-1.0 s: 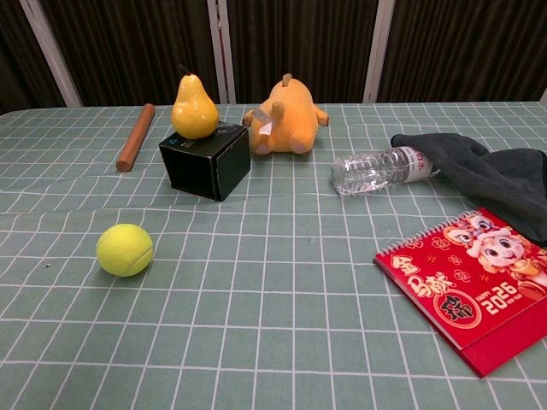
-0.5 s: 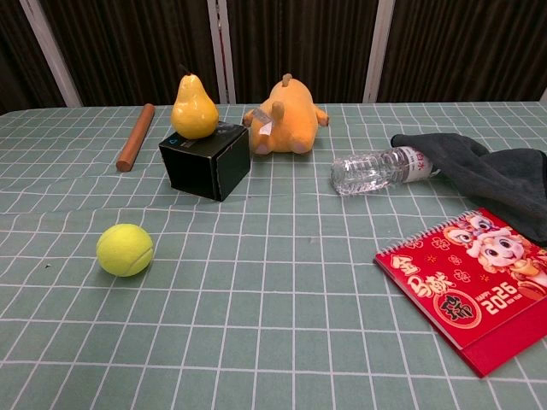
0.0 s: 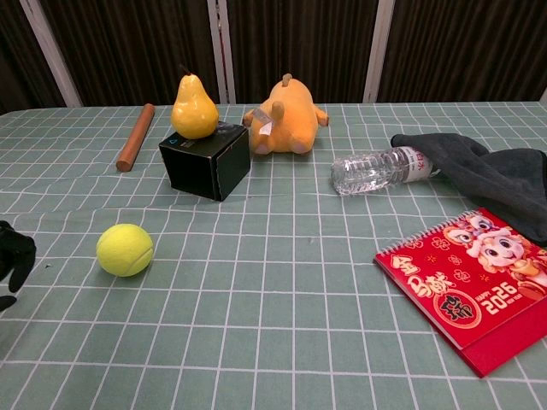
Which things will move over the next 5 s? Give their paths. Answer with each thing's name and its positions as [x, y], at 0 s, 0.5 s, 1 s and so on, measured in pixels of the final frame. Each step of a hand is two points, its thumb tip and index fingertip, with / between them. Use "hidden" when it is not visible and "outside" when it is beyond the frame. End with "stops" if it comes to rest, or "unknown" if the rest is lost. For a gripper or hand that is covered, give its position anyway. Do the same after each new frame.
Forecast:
yellow tennis ball: [125, 249] [125, 249] [132, 245] [144, 232] [153, 214] [168, 200] [178, 188] [191, 175] [201, 164] stops
five-fingered robot hand: [15, 299]/[0, 291] [77, 314]/[38, 308] [101, 303]/[76, 297] [116, 280]/[96, 276] [132, 257]/[112, 253] [146, 245]/[129, 240] [160, 227]/[149, 220] [166, 219]/[173, 196] [166, 225]/[197, 174] [139, 232]/[181, 171] [56, 235]/[104, 153]

